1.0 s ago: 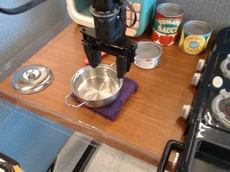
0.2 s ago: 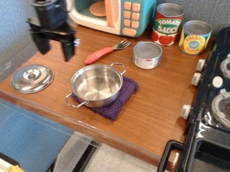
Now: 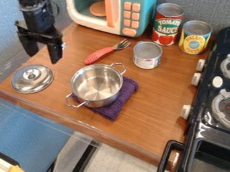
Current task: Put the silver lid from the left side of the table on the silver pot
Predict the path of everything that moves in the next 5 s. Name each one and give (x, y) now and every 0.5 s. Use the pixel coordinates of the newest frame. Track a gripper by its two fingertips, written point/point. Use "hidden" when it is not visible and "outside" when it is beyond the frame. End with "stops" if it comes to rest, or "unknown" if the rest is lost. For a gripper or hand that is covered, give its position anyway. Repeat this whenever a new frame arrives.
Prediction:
silver lid: (32, 79) (32, 79) (31, 79) (36, 79) (64, 77) (92, 74) (99, 76) (100, 78) (102, 80) (97, 84) (94, 86)
black robot gripper: (31, 56)/(54, 64) (26, 69)/(46, 77) (22, 74)/(38, 79) (30, 74)/(38, 77) (57, 71)/(66, 75) (84, 67)/(94, 72) (91, 68)/(101, 73) (93, 71)/(102, 75) (95, 73)/(104, 77) (90, 78)/(99, 82) (87, 80)/(96, 84)

